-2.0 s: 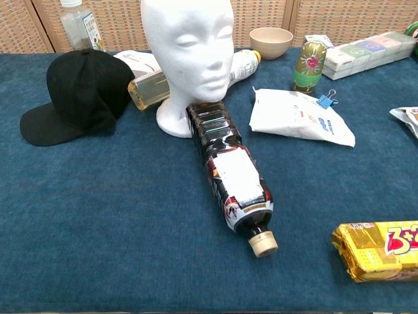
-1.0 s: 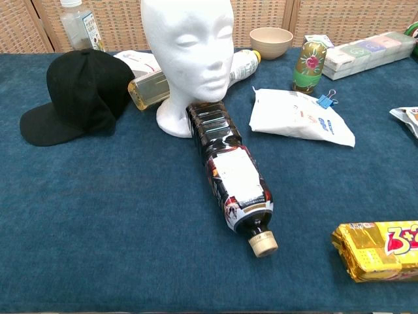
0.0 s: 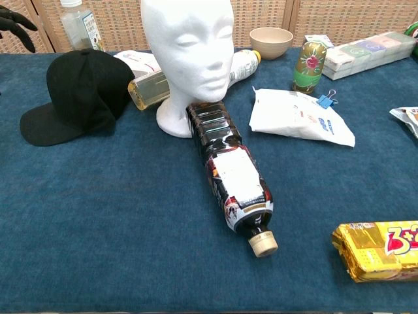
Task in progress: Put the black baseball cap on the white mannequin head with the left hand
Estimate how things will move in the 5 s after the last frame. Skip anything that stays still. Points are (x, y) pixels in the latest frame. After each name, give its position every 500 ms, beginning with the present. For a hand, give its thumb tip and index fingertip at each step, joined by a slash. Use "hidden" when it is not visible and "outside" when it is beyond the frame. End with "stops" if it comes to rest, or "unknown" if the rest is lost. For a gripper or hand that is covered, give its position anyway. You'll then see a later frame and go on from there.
black baseball cap: (80, 97) (80, 97) (69, 108) (65, 96) (68, 91) (80, 97) (80, 107) (84, 115) stops
left robot hand: (0, 94)/(34, 52) (51, 103)/(88, 54) (60, 97)/(72, 69) (60, 78)/(63, 56) (64, 69)/(62, 47) (80, 73)/(73, 48) (80, 86)/(86, 41) (69, 73)/(86, 15) (37, 78)/(58, 29) (1, 106)/(3, 77) (5, 148)/(0, 125)

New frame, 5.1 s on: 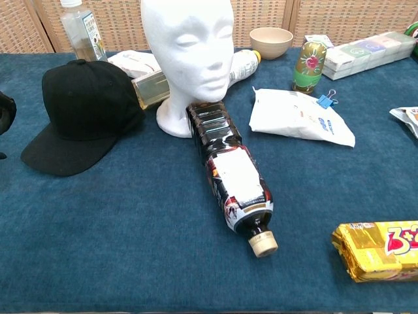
black baseball cap: (84, 116) (84, 116) (84, 116) (85, 114) (93, 106) (116, 81) (125, 73) (104, 61) (98, 34) (104, 0) hidden
left robot hand: (6, 156)/(0, 134) (16, 162)/(8, 141) (26, 169)/(17, 150) (40, 169)/(28, 153) (53, 157)/(43, 137) (75, 114)/(80, 90) (95, 97)/(101, 76) (77, 72)/(86, 45) outside outside outside

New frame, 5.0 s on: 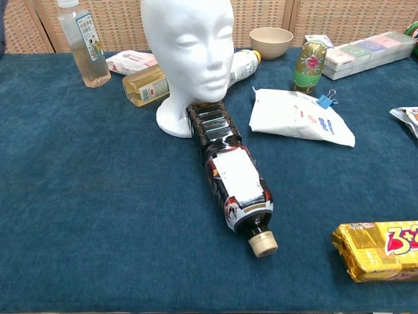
black baseball cap: hidden hidden hidden (192, 0) (182, 0) (172, 0) (168, 1) (166, 4) stops
left robot hand: outside outside outside outside outside (113, 7)/(120, 0) (109, 25)/(118, 4) (102, 39)/(107, 16) (96, 47)/(88, 11) (77, 52)/(53, 3) (52, 54)/(19, 7)

